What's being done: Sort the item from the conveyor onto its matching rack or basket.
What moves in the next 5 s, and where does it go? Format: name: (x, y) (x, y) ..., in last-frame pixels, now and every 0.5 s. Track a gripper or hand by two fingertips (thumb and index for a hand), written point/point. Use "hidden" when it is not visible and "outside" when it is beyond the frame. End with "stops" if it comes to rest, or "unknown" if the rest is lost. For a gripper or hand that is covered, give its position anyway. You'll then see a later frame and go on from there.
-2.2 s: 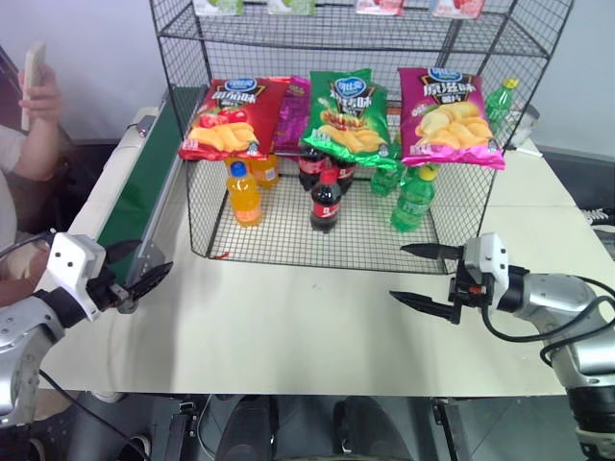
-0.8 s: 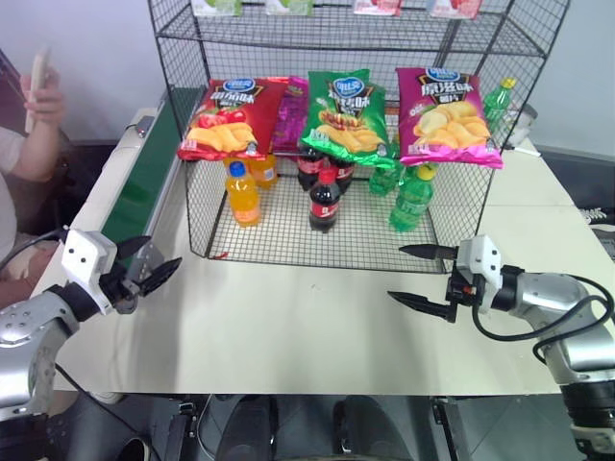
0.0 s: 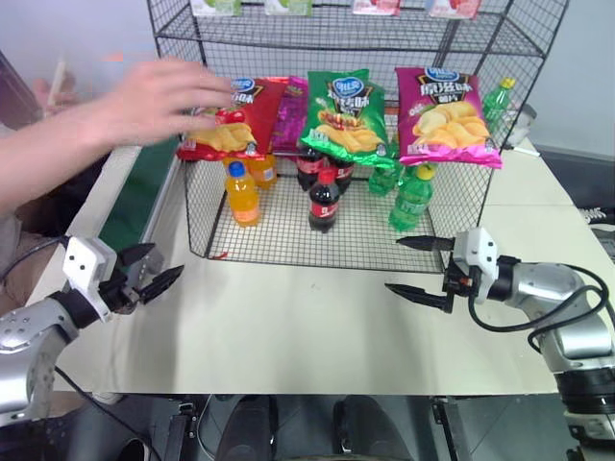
green chip bag: (347, 117) (332, 119) (226, 116) (75, 100) (100, 85) (171, 94) (185, 108) (162, 115) (130, 113) (144, 107) (173, 121)
left gripper: (156, 244)/(184, 266) (156, 239)/(184, 261) (157, 232)/(185, 255) (158, 231)/(187, 253) (159, 230)/(187, 254) (160, 230)/(188, 254) (163, 227)/(190, 252) (161, 226)/(189, 251) (155, 233)/(183, 257) stops
right gripper: (395, 241)/(384, 284) (393, 242)/(383, 286) (391, 243)/(381, 287) (392, 244)/(381, 287) (391, 244)/(381, 287) (391, 244)/(381, 287) (390, 238)/(378, 281) (383, 234)/(371, 277) (374, 238)/(362, 281) stops
hand on the left: (39, 83)/(63, 74) (47, 79)/(74, 69) (48, 78)/(75, 67) outside outside (44, 52)/(67, 35) (42, 50)/(66, 31) (43, 54)/(69, 37) (47, 58)/(75, 43) (45, 54)/(72, 37) (42, 56)/(66, 40)
hand on the right: (215, 122)/(234, 100) (281, 109)/(292, 94) (197, 101)/(206, 79) (58, 89)/(68, 50) (81, 49)/(95, 44) (158, 68)/(171, 81) (183, 117)/(189, 112) (132, 130)/(142, 126) (83, 107)/(99, 116) (141, 104)/(150, 99) (184, 123)/(195, 115)

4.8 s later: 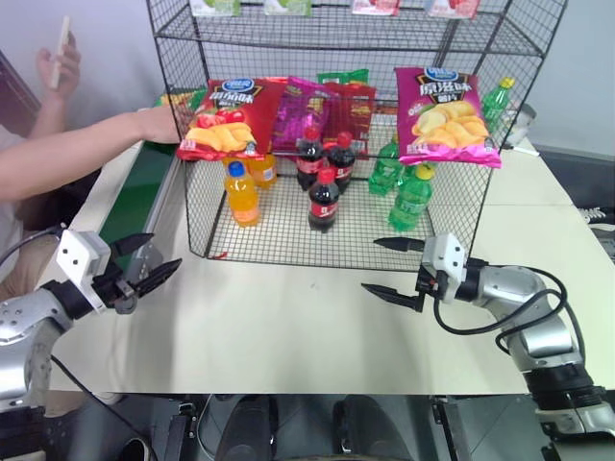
green chip bag: (181, 113) (161, 132) (150, 150) (137, 174) (125, 199) (111, 225) (94, 260) (89, 265) (92, 244) (149, 252) (250, 270)
left gripper: (155, 233)/(183, 258) (154, 240)/(180, 265) (90, 226)/(133, 249) (56, 239)/(97, 263) (47, 262)/(84, 290) (37, 278)/(73, 310) (50, 275)/(83, 308) (69, 279)/(75, 286) (79, 264)/(86, 269) (133, 253)/(129, 259) (232, 250)/(223, 254)
right gripper: (373, 241)/(361, 283) (374, 244)/(362, 287) (362, 253)/(356, 303) (344, 260)/(341, 313) (335, 259)/(333, 312) (328, 258)/(327, 311) (329, 256)/(327, 308) (331, 253)/(327, 303) (332, 250)/(328, 301) (332, 255)/(332, 300) (321, 254)/(338, 284)
hand on the left: (43, 52)/(68, 34) (40, 62)/(63, 50) (18, 72)/(38, 65) (13, 71)/(30, 65) (6, 70)/(20, 64) (0, 73)/(4, 63) outside outside outside outside outside

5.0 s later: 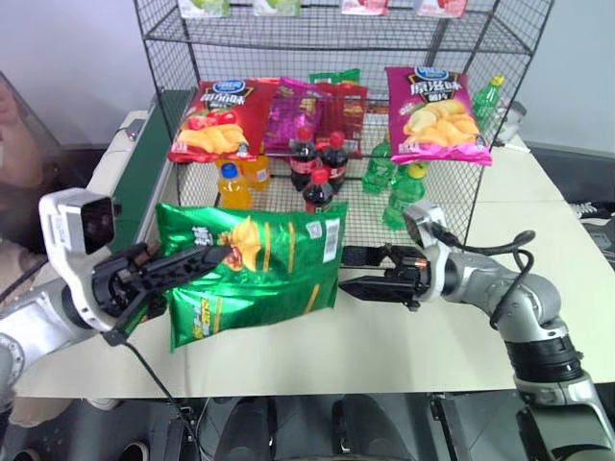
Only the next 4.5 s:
green chip bag: (250, 270) (273, 256) (283, 256) (287, 249) (314, 191) (351, 120) (353, 116) (348, 114) (338, 111) (330, 117)
left gripper: (232, 250)/(223, 254) (258, 235)/(249, 240) (264, 232)/(254, 237) (251, 233)/(231, 229) (201, 223)/(191, 212) (204, 227)/(188, 210) (200, 214)/(181, 200) (203, 206)/(183, 191) (209, 217)/(190, 201) (215, 232)/(197, 218)
right gripper: (321, 254)/(338, 284) (312, 258)/(318, 287) (308, 265)/(311, 279) (305, 263)/(305, 269) (335, 201)/(334, 204) (361, 132)/(363, 125) (360, 124)/(362, 117) (357, 119)/(359, 112) (315, 133)/(340, 100) (302, 147)/(338, 90)

